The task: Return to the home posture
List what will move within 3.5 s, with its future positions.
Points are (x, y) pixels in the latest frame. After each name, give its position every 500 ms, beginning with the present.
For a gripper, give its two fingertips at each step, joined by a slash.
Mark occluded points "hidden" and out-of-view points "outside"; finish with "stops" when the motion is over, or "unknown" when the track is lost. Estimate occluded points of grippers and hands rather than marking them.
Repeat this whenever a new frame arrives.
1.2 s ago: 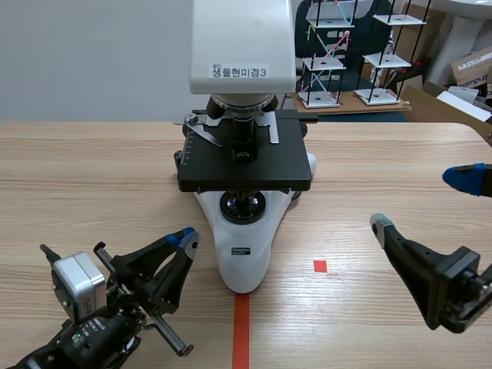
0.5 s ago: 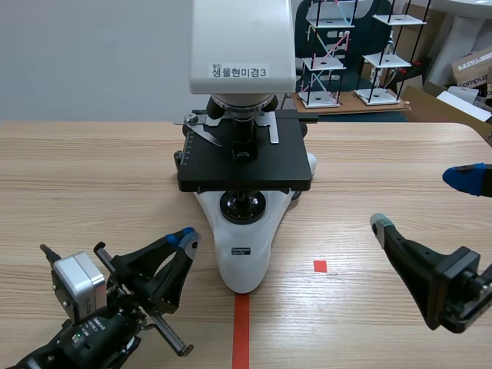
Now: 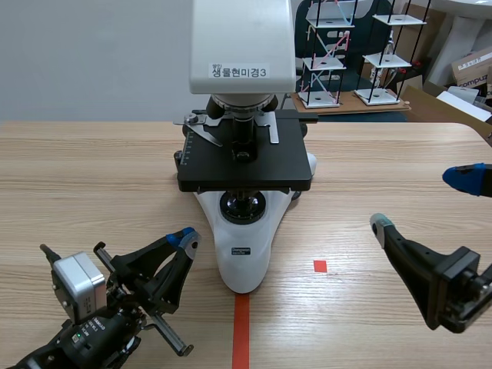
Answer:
left gripper: (191, 230)/(196, 234) (143, 231)/(164, 256) (95, 232)/(133, 277) (61, 229)/(118, 297) (55, 225)/(123, 303) (53, 223)/(122, 301) (49, 217)/(120, 296) (48, 216)/(120, 294)

